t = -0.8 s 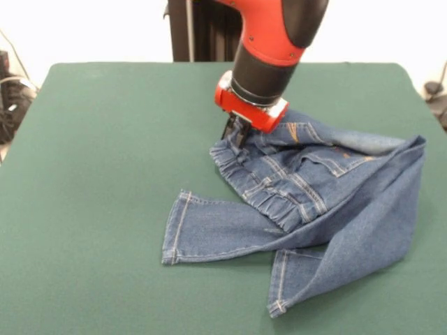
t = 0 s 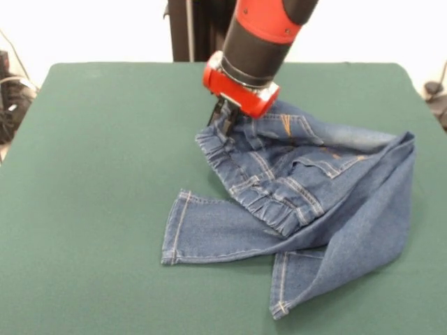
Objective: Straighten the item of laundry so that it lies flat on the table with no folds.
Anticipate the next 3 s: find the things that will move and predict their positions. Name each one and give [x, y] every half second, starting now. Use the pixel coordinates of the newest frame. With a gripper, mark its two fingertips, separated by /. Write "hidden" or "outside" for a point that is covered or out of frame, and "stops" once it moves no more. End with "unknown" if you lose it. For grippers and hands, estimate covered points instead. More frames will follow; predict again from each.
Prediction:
blue denim jeans: [305, 199] [283, 186] [249, 164] [223, 149] [210, 148] [197, 156] [191, 156]
gripper: [218, 133]/[217, 131] [192, 95]/[190, 94] [146, 44]/[144, 43] [126, 25]/[125, 24] [106, 40]/[104, 39] [85, 69]/[84, 68] [78, 71]/[77, 69]

